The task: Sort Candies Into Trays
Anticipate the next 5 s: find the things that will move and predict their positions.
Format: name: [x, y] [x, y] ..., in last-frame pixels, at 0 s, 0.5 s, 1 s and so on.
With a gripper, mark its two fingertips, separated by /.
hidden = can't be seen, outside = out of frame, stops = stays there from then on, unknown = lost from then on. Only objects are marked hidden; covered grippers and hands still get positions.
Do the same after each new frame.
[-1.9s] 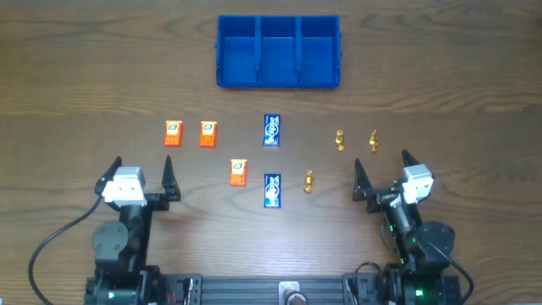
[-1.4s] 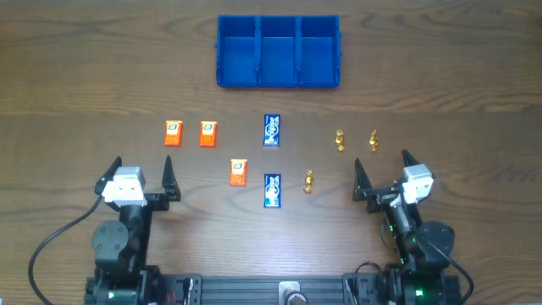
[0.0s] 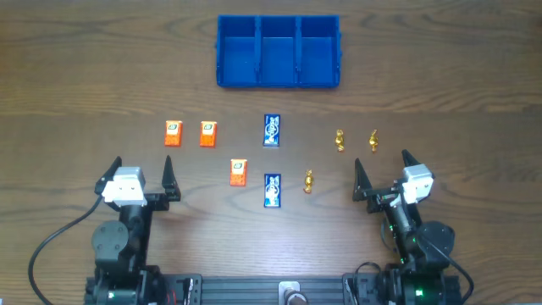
orange Tic Tac box: [173, 133] [173, 133] [173, 133] [173, 133] hidden hidden hidden hidden hidden [242, 67] [242, 67]
robot's left gripper: [126, 152]/[173, 155] [133, 155]/[175, 157] [144, 98]/[186, 102] [163, 119]/[199, 122] [165, 126]/[196, 129] [170, 129]/[188, 131] [173, 125]/[184, 126] [228, 7]/[242, 8] [239, 35]/[252, 35] [220, 35]/[254, 36] [200, 123]/[232, 125]

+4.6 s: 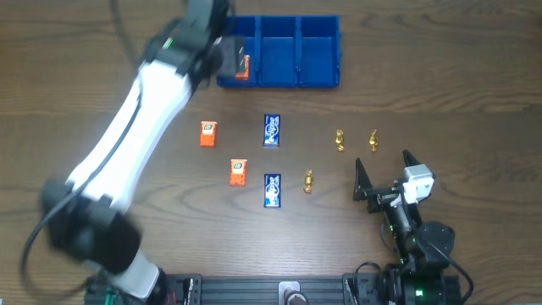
orange Tic Tac box: [208, 134] hidden hidden hidden hidden hidden hidden hidden hidden hidden [243, 64]
robot's left gripper: [210, 43]/[246, 44] [200, 131]/[232, 133] [206, 132]/[233, 134] [209, 131]/[223, 132] [217, 120]/[229, 120] [238, 29]/[252, 29] [237, 44]/[252, 44] [233, 53]/[267, 55] [231, 164]/[260, 167] [232, 171]/[260, 173] [239, 169]/[251, 170]

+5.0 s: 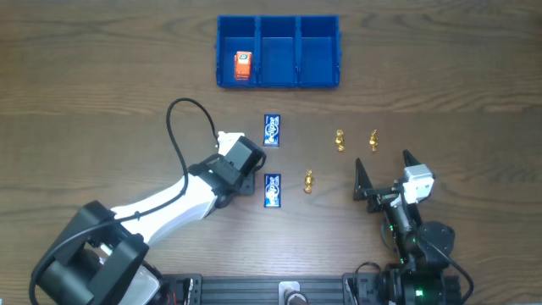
robot's left gripper: [239, 169]/[251, 170] [250, 97]/[265, 97] [237, 38]/[251, 38] [231, 41]/[258, 41] [173, 5]/[225, 3] [105, 128]/[161, 135] [134, 150]/[180, 156] stops
robot's right gripper: [359, 160]/[403, 151] [359, 160]/[403, 151] [359, 160]/[403, 151] [359, 160]/[403, 151] [359, 160]/[403, 151] [359, 160]/[403, 151] [359, 160]/[403, 151] [359, 160]/[403, 151] [352, 155]/[392, 144] [308, 138]/[345, 134] [260, 190]/[302, 185]

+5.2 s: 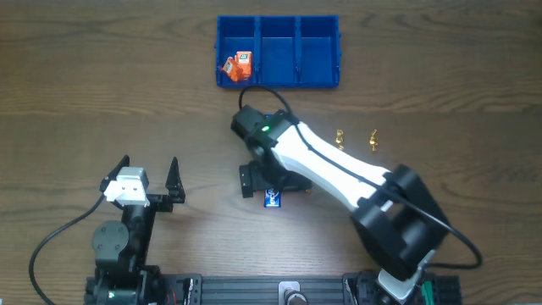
blue Eclipse mint tin: [272, 191] [272, 191] [272, 191] [273, 186] [275, 179] hidden hidden hidden hidden hidden [275, 58]
robot's right gripper: [253, 194]/[293, 189] [254, 195]/[290, 192] [260, 191]/[285, 191] [266, 189]/[277, 190] [266, 115]/[279, 115] [274, 23]/[287, 24] [268, 33]/[285, 33] [269, 63]/[302, 61] [249, 116]/[282, 115] [254, 132]/[283, 133] [265, 134]/[276, 135]

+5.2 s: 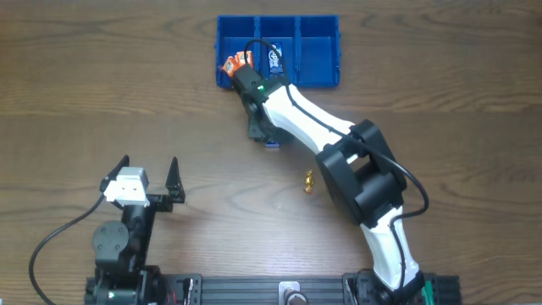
blue Eclipse mint tin: [272, 131] hidden hidden [289, 64] stops
robot's right gripper: [268, 135]/[279, 136] [274, 7]/[289, 9] [272, 40]/[284, 40] [262, 38]/[299, 38] [292, 47]/[343, 47] [295, 179]/[334, 179] [290, 179]/[327, 181] [295, 179]/[325, 180] [304, 178]/[313, 179] [309, 176]/[313, 176] [330, 15]/[336, 16]

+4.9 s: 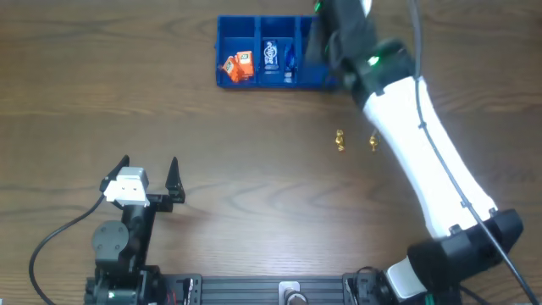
gold-wrapped candy: [340, 141] [340, 141] [340, 141] hidden hidden hidden hidden hidden hidden hidden [315, 72]
robot's right gripper: [323, 36]/[329, 37] [318, 40]/[323, 40] [314, 37]/[337, 40] [335, 80]/[360, 81] [332, 137]/[352, 138] [331, 138]/[347, 139] [332, 138]/[345, 139] [336, 139]/[341, 140] [326, 54]/[332, 54] [320, 42]/[326, 42] [317, 42]/[332, 43]

